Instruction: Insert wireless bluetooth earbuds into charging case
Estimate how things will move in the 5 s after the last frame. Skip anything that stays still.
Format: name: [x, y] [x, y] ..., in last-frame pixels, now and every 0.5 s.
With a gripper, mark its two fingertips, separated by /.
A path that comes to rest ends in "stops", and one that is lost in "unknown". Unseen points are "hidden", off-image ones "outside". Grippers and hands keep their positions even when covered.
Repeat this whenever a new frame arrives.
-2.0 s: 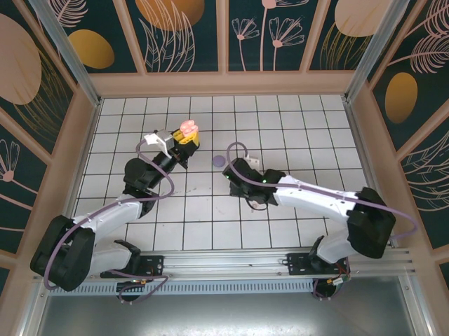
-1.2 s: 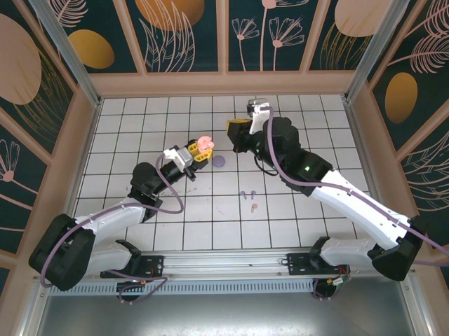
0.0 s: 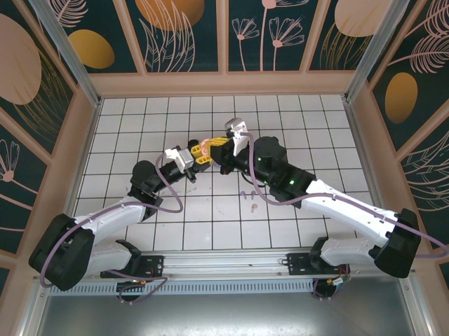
robot's right gripper: [209, 140]/[210, 139] [208, 139]/[209, 138] [208, 142]/[209, 142] [200, 149]/[213, 138] [238, 132]/[255, 129] [251, 183]/[267, 187] [252, 198]/[263, 202] [249, 201]/[258, 204] [248, 202]/[254, 203] stops

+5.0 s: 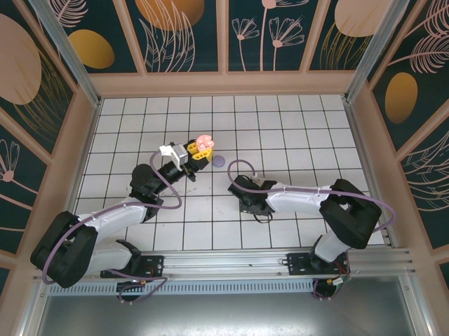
pink charging case: [204, 143] [207, 144] [209, 149] [212, 152] [215, 152] [216, 152] [216, 151] [216, 151] [215, 147] [213, 142] [209, 138]
pink earbud: [202, 146] [204, 147] [206, 151] [209, 155] [213, 155] [214, 154] [214, 154] [214, 153] [213, 150] [211, 145] [208, 141]
robot's left gripper: [208, 144]/[211, 148] [211, 146]/[213, 150] [212, 149]/[214, 154] [216, 155]/[218, 160] [221, 154]/[223, 159] [222, 154]/[223, 159] [222, 153]/[223, 159] [222, 154]/[223, 159] [220, 150]/[222, 155] [216, 142]/[219, 147] [214, 139]/[216, 144]
robot's right gripper: [248, 203]/[252, 204] [246, 194]/[249, 195] [248, 148]/[251, 148] [227, 133]/[229, 132] [222, 145]/[223, 144] [222, 144]/[223, 143] [220, 144]/[221, 143] [220, 144]/[221, 143] [221, 145]/[222, 144] [221, 143]/[222, 142] [218, 135]/[219, 134]

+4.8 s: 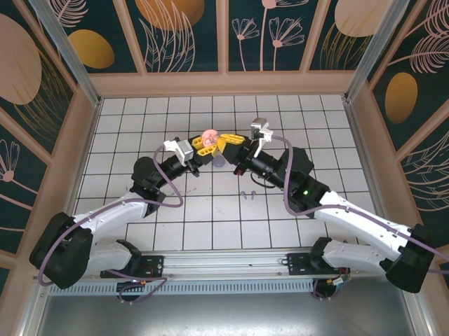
pink charging case: [210, 138] [208, 137] [208, 139] [208, 139] [208, 139] [209, 139] [213, 143] [217, 149] [218, 154] [215, 148] [205, 156]
pink earbud: [208, 141] [206, 141] [206, 142] hidden hidden hidden [210, 146] [214, 151] hidden hidden hidden
pink earbud: [216, 139] hidden hidden hidden hidden hidden [216, 144] [220, 150] hidden hidden hidden
robot's left gripper: [214, 139]/[217, 144] [213, 139]/[216, 144] [213, 140]/[216, 145] [213, 140]/[216, 145] [212, 140]/[215, 144] [213, 141]/[216, 145] [216, 145]/[219, 150] [220, 150]/[222, 155] [222, 151]/[224, 156] [217, 147]/[220, 151] [202, 159]/[204, 159]
robot's right gripper: [222, 136]/[222, 135] [216, 133]/[217, 133] [216, 130]/[217, 130] [214, 131]/[215, 130] [212, 133]/[213, 132] [210, 133]/[223, 125] [228, 105]/[236, 103] [215, 120]/[216, 119] [217, 139]/[217, 139] [253, 145]/[258, 145] [253, 164]/[262, 165]

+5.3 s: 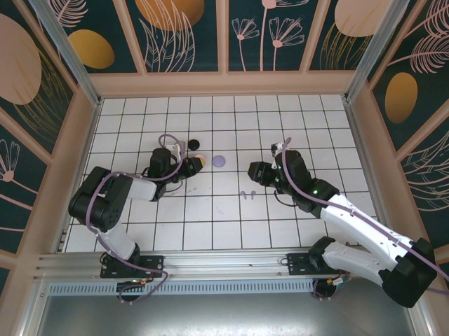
robot's left gripper: [201, 163]/[203, 162] [198, 161]/[201, 160] [195, 160]/[200, 156] [181, 157]/[189, 152] [165, 132]/[177, 127] [148, 125]/[167, 116] [144, 125]/[164, 117] [141, 125]/[162, 117] [142, 125]/[163, 117] [147, 127]/[168, 121] [169, 139]/[183, 135]
robot's right gripper: [250, 164]/[260, 165] [247, 161]/[256, 162] [242, 158]/[257, 159] [238, 154]/[254, 155] [223, 153]/[241, 152] [210, 160]/[226, 155] [211, 158]/[225, 150] [212, 162]/[225, 155] [212, 162]/[223, 155] [214, 160]/[222, 156] [222, 139]/[232, 139]

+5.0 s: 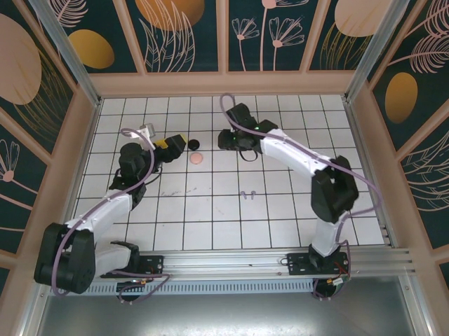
purple charging case: hidden hidden hidden hidden [222, 136] [223, 135] [224, 136] [227, 143] [228, 149] stops
robot's left gripper: [169, 139]/[183, 135] [205, 144]/[212, 146] [215, 141]/[219, 144] [219, 137]/[223, 140] [220, 134]/[224, 136] [223, 134]/[224, 135] [224, 137]/[225, 138] [226, 144]/[227, 146] [227, 151]/[228, 152] stops
robot's right gripper: [222, 139]/[232, 139] [227, 125]/[234, 131] [222, 124]/[228, 131] [220, 125]/[226, 131] [219, 125]/[225, 132] [219, 124]/[227, 133] [235, 109]/[247, 121] [245, 144]/[260, 144] [232, 149]/[246, 144] [237, 142]/[249, 139] [245, 137]/[258, 135]

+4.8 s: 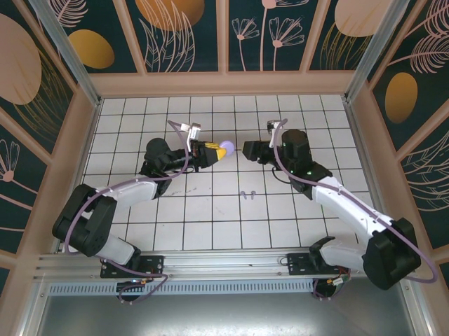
purple charging case: [227, 148] [227, 147] [228, 146] [228, 146] [230, 145] [231, 144] [233, 137] [235, 132] [237, 126] stops
robot's left gripper: [225, 149]/[226, 151] [227, 149]/[228, 150] [228, 147]/[229, 149] [228, 148]/[229, 149] [230, 147]/[230, 148] [229, 146]/[230, 148] [231, 141]/[231, 143] [236, 128]/[236, 130] [236, 127]/[236, 129] [235, 125]/[235, 127] [235, 130]/[234, 131]
robot's right gripper: [244, 141]/[256, 139] [233, 139]/[245, 135] [233, 141]/[243, 137] [234, 141]/[244, 138] [240, 141]/[249, 139] [246, 134]/[259, 133] [250, 101]/[266, 107] [239, 89]/[256, 97] [240, 78]/[258, 86] [238, 81]/[256, 88] [250, 107]/[263, 110]

